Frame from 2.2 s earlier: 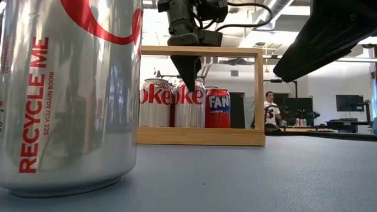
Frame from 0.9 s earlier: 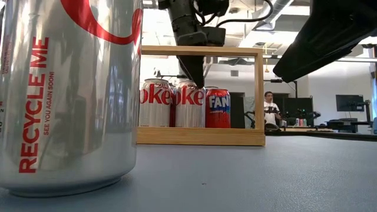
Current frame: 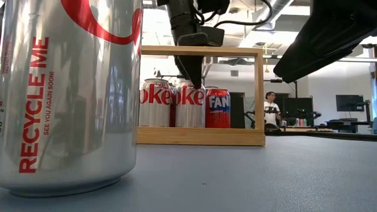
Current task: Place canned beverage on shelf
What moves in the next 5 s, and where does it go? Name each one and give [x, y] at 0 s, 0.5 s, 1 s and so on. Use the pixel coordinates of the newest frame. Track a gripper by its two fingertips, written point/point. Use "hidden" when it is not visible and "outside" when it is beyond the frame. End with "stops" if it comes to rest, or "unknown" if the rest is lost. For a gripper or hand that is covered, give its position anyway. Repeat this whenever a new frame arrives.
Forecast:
robot's left gripper: [196, 89]/[199, 88] [195, 88]/[202, 88] [193, 88]/[200, 88] [193, 86]/[204, 86] [202, 84]/[216, 83] [196, 10]/outside outside outside outside outside outside
robot's right gripper: [281, 83]/[284, 86] [281, 83]/[284, 86] [282, 84]/[285, 87] [282, 84]/[285, 88] [282, 84]/[285, 88] [284, 86]/[286, 89] [285, 85]/[287, 88] [267, 76]/[268, 82] outside/[185, 21] outside/[152, 4] outside/[126, 26]

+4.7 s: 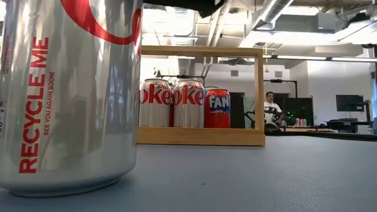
silver Diet Coke can: [70, 79] [70, 79] [70, 79] [70, 80] [72, 80] [104, 86] [170, 95] [174, 97] [179, 100] stops
robot's right gripper: outside/[132, 3] outside/[126, 31] outside/[121, 28] outside/[97, 28] [72, 13]/[91, 60] [103, 68]/[126, 85] [164, 94]/[188, 97] [171, 99]/[194, 102] [174, 99]/[197, 100] [172, 102]/[194, 102] [172, 132]/[198, 124]

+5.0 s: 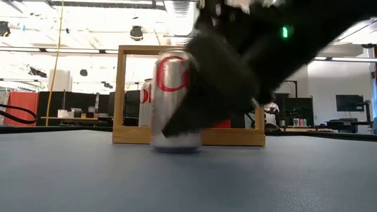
silver Diet Coke can: [177, 101] [173, 100] [171, 100] [171, 100] [171, 100] [171, 100] [169, 100] [171, 94] [173, 89] [185, 80] [204, 69]
robot's left gripper: outside outside [169, 12]/outside [181, 23]/[187, 6] [192, 45]/[191, 27] [192, 63]/[182, 54] [190, 75]/[173, 71] [187, 70]/[154, 74] [194, 56]/[144, 65] [207, 35]/[151, 58] [223, 20]/[167, 46]
robot's right gripper: [172, 132]/[198, 124] [208, 123]/[230, 118] [276, 68]/[283, 69] [253, 62]/[257, 61] [258, 63]/[260, 64] [262, 70]/[263, 70] [272, 86]/[271, 84] [267, 80]/[273, 87] [273, 54]/[268, 64] [256, 49]/[241, 73] [229, 71]/[222, 85]

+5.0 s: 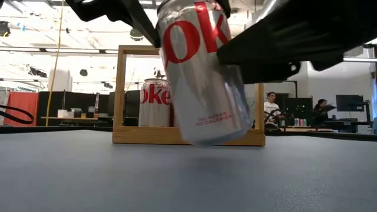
silver Diet Coke can: [204, 69] [210, 64] [216, 58] [209, 79] [216, 83] [210, 91] [210, 94] [210, 97] stops
robot's left gripper: [223, 20]/[167, 46] [232, 12]/[176, 40] outside/[179, 25] outside [213, 6]/outside [204, 9]/outside [224, 27]/outside [226, 46]/[223, 25] [218, 67]/[210, 55] [221, 80]/[217, 72] [232, 73]/[231, 52]
robot's right gripper: [229, 71]/[222, 85] [218, 81]/[212, 90] [218, 80]/[213, 89] [218, 92]/[217, 97] [222, 102]/[222, 104] [216, 106]/[219, 108] [212, 110]/[216, 111] [214, 113]/[218, 114] [215, 113]/[218, 115] [217, 114]/[220, 116] [218, 115]/[220, 116]

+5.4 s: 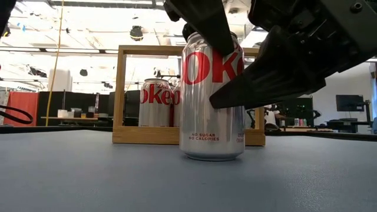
silver Diet Coke can: [212, 96] [210, 96] [207, 46] [231, 8] [230, 14] [227, 56] [225, 81] [224, 100] [225, 101] stops
robot's left gripper: [233, 73]/[234, 54] [228, 74]/[228, 58] [229, 39]/[228, 13] outside outside [233, 43]/[231, 37] [235, 67]/[232, 65] [234, 83]/[234, 82] [234, 86]/[238, 83] stops
robot's right gripper: [218, 115]/[220, 117] [222, 120]/[222, 123] [339, 181]/[310, 167] [355, 180]/[324, 167] [342, 179]/[317, 166] [338, 182]/[319, 170] [335, 181]/[318, 170] [334, 181]/[317, 169] [334, 181]/[317, 169] [332, 180]/[316, 168] [338, 181]/[319, 168]

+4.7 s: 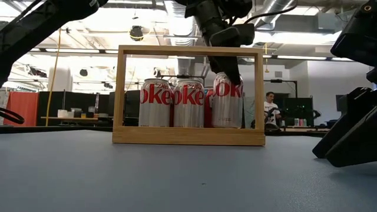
silver Diet Coke can: [227, 102] [226, 102] [225, 105] [226, 105] [226, 106] [225, 107] [225, 108] [224, 108] stops
robot's left gripper: [236, 86]/[240, 82] [234, 87]/[237, 84] [235, 90]/[237, 88] [233, 91]/[236, 88] [233, 98]/[236, 94] [232, 96]/[235, 92] [231, 97]/[235, 91] [228, 98]/[232, 93] [226, 85]/[231, 79] [222, 46]/[226, 37] outside
robot's right gripper: [337, 181]/[319, 168] [338, 181]/[319, 168] [339, 181]/[319, 168] [339, 182]/[319, 168] [339, 182]/[319, 168] [338, 182]/[319, 168] [338, 182]/[319, 168] [338, 182]/[319, 168] [338, 182]/[319, 168] [332, 177]/[312, 165] [313, 165]/[300, 162]

